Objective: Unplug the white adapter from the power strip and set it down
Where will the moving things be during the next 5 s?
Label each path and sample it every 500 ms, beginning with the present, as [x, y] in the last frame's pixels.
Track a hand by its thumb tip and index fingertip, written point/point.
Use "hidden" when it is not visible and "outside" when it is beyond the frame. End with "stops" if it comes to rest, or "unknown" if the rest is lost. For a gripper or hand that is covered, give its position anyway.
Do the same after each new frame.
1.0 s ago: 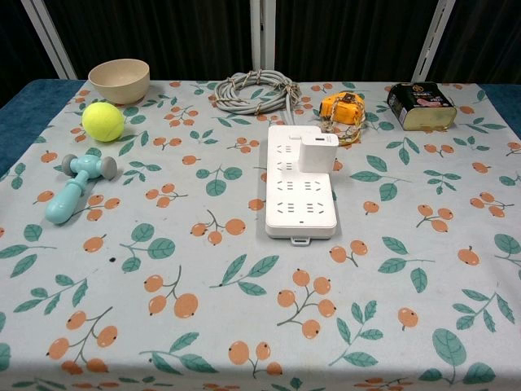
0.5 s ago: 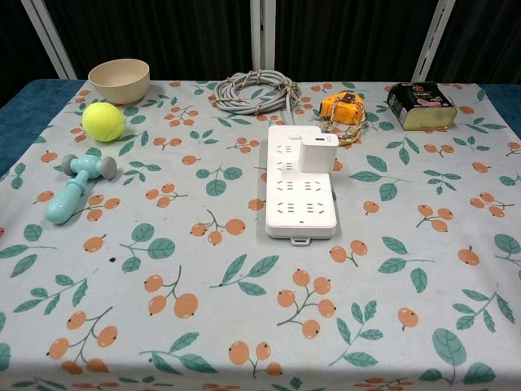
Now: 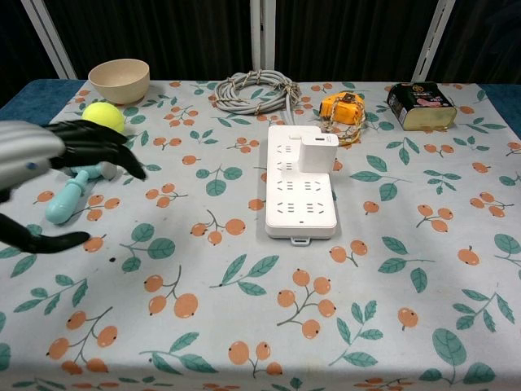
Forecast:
white adapter: [318, 153] [318, 153] [319, 153] [319, 153] [318, 152] [317, 153] [320, 154] [327, 155] [331, 153] [332, 140] [352, 130]
left robot hand: [88, 236]/[144, 178] [229, 258]/[291, 212] [255, 262]/[312, 218] [258, 261]/[315, 217] [255, 259]/[312, 215] [256, 260]/[312, 216] [258, 259]/[313, 215] [261, 260]/[315, 215] [260, 258]/[314, 213] [254, 255]/[307, 210] [224, 230]/[276, 180]
right robot hand: outside [399, 123]/[347, 57] [341, 156]/[295, 103] [332, 163]/[296, 125] [321, 165]/[296, 142] [319, 167]/[299, 148] [321, 168]/[302, 148] [328, 169]/[309, 148] [332, 167]/[314, 144] [334, 151]/[316, 124] [354, 141]/[337, 114]

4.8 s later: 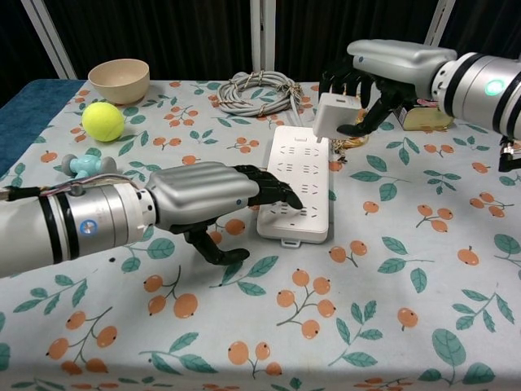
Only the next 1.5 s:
white adapter: [336, 116] [376, 150] [391, 169] [390, 173]
left robot hand: [247, 253]/[301, 208] [189, 195]/[237, 138] [117, 139]/[159, 74] outside
right robot hand: [339, 129]/[321, 99] [378, 160]/[361, 137] [416, 149]/[389, 102] outside

